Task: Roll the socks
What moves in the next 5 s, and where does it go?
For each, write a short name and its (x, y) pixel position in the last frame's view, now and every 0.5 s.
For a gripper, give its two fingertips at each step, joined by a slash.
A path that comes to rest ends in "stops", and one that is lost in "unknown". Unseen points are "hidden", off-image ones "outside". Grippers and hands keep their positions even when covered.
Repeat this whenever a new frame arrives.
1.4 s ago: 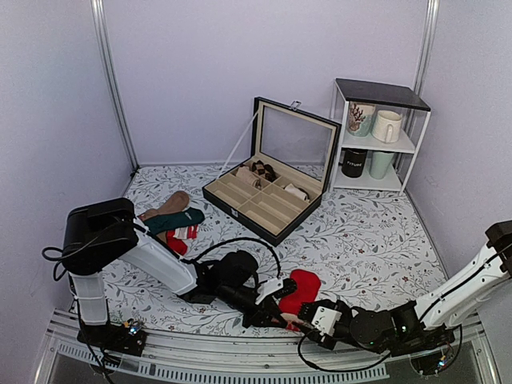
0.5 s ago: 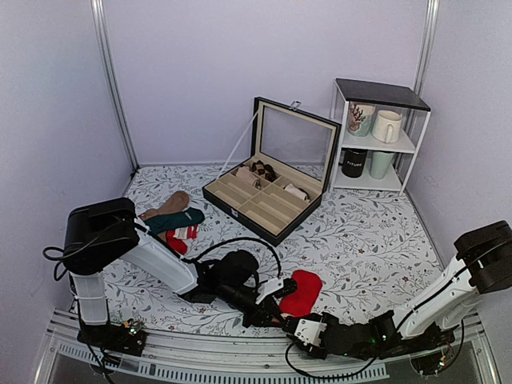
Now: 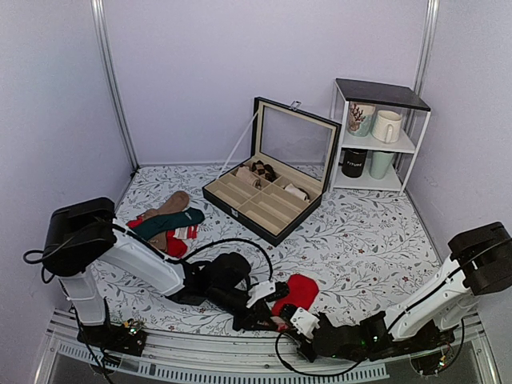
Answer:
red sock: (294, 299) (293, 302) (292, 305) (290, 308) (290, 308) (290, 308) (290, 308) (290, 309) (289, 309) (289, 308) (286, 303)
robot's left gripper: (274, 322)/(275, 326) (271, 311)/(271, 318) (281, 324)/(279, 334) (279, 307)/(276, 344) (275, 295)/(276, 332) (280, 319)/(278, 341) (279, 321)/(278, 337) (281, 328)/(280, 332) (285, 317)/(282, 347) (282, 330)/(282, 332) (275, 319)/(275, 321)
robot's right gripper: (285, 333)/(287, 329) (297, 333)/(299, 330) (293, 334)/(294, 332) (292, 334)/(294, 332) (293, 334)/(294, 332) (293, 334)/(294, 332) (293, 334)/(294, 332) (293, 334)/(294, 332) (291, 334)/(292, 332) (290, 334)/(291, 332) (300, 316)/(306, 304)

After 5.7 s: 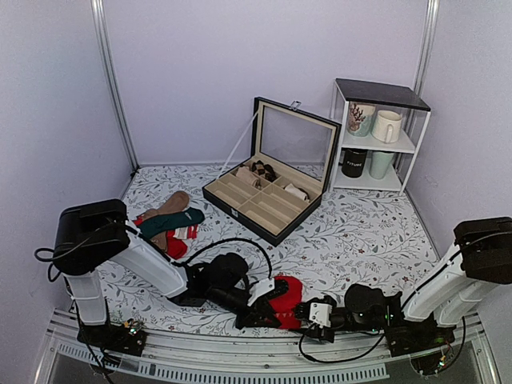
robot's left gripper: (277, 323)/(278, 324) (277, 321)/(278, 325) (272, 298)/(274, 323) (270, 306)/(271, 329) (269, 314)/(270, 324) (276, 319)/(276, 320) (276, 321)/(276, 322) (277, 324)/(277, 325) (260, 298)/(264, 315) (263, 301)/(265, 323) (268, 309)/(269, 327)
robot's right gripper: (289, 328)/(291, 310) (288, 323)/(289, 318) (284, 322)/(285, 318) (282, 323)/(283, 320) (282, 324)/(283, 322) (285, 323)/(288, 315) (293, 322)/(297, 298) (292, 324)/(294, 311) (286, 322)/(287, 318) stops

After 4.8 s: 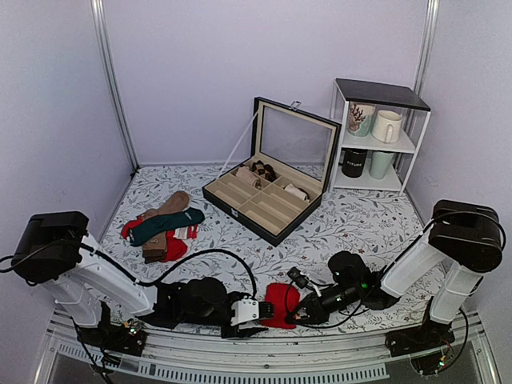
red sock: (280, 306) (282, 306) (283, 306) (288, 307) (292, 310) (292, 310) (291, 310) (287, 311) (283, 315) (287, 315) (290, 317)
robot's left gripper: (265, 308)/(266, 329) (273, 316)/(273, 321) (275, 314)/(276, 327) (280, 322)/(281, 323) (283, 326)/(284, 328) (283, 327)/(283, 329) (282, 324)/(283, 328) (266, 297)/(270, 322) (274, 314)/(274, 333) (279, 325)/(279, 326) (282, 325)/(282, 327)
robot's right gripper: (287, 321)/(288, 320) (288, 322)/(289, 321) (288, 322)/(289, 321) (292, 319)/(296, 313) (292, 330)/(294, 307) (293, 331)/(297, 309) (294, 326)/(296, 320) (292, 328)/(294, 324) (285, 332)/(287, 329) (286, 333)/(290, 326) (298, 328)/(310, 296)

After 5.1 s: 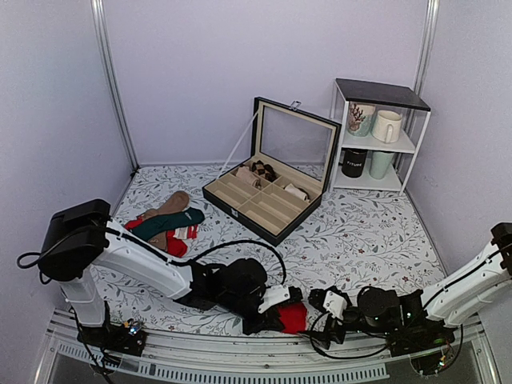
robot's left gripper: (280, 325)/(281, 327) (280, 326)/(280, 328) (271, 315)/(274, 327) (273, 303)/(275, 323) (276, 317)/(276, 334) (278, 326)/(278, 329) (282, 326)/(283, 330) (282, 326)/(282, 329) (266, 309)/(270, 329) (271, 299)/(274, 322) (275, 315)/(275, 325)
robot's right gripper: (297, 332)/(308, 299) (290, 335)/(296, 315) (288, 328)/(289, 326) (293, 327)/(294, 325) (287, 330)/(288, 329) (286, 331)/(289, 327) (295, 328)/(302, 312) (293, 336)/(298, 320) (294, 332)/(297, 326) (292, 331)/(294, 327) (287, 335)/(289, 331)

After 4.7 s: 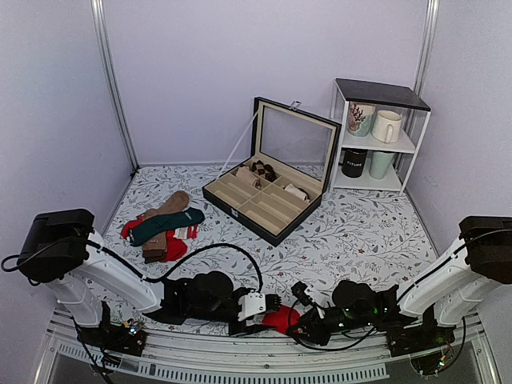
red sock: (282, 320) (284, 321) (291, 319) (292, 320) (292, 320) (292, 321) (295, 312) (293, 245) (285, 179) (284, 182) (283, 186)
robot's left gripper: (273, 306)/(274, 327) (278, 319)/(278, 320) (287, 319)/(287, 320) (287, 318)/(288, 319) (288, 318)/(288, 319) (287, 318)/(288, 319) (275, 302)/(279, 320) (243, 266)/(258, 297) (222, 239)/(243, 264) (218, 240)/(238, 265) (220, 240)/(238, 266)
robot's right gripper: (289, 334)/(291, 330) (287, 334)/(289, 331) (295, 325)/(311, 306) (303, 325)/(320, 306) (292, 326)/(303, 314) (293, 326)/(299, 321) (293, 321)/(295, 320) (304, 234)/(306, 233) (287, 179)/(289, 178) (288, 189)/(290, 187) (287, 187)/(289, 185)

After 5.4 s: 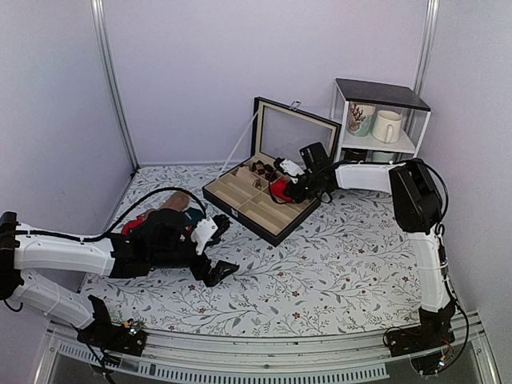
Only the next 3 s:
robot's left gripper: (220, 241)/(238, 268) (221, 243)/(238, 269) (221, 243)/(237, 269) (221, 243)/(237, 269) (220, 242)/(237, 269) (217, 240)/(235, 265) (211, 235)/(231, 258)
robot's right gripper: (286, 191)/(288, 190) (286, 199)/(288, 198) (285, 200)/(288, 198) (282, 199)/(291, 196) (285, 196)/(295, 193) (289, 181)/(304, 178) (288, 214)/(307, 209)

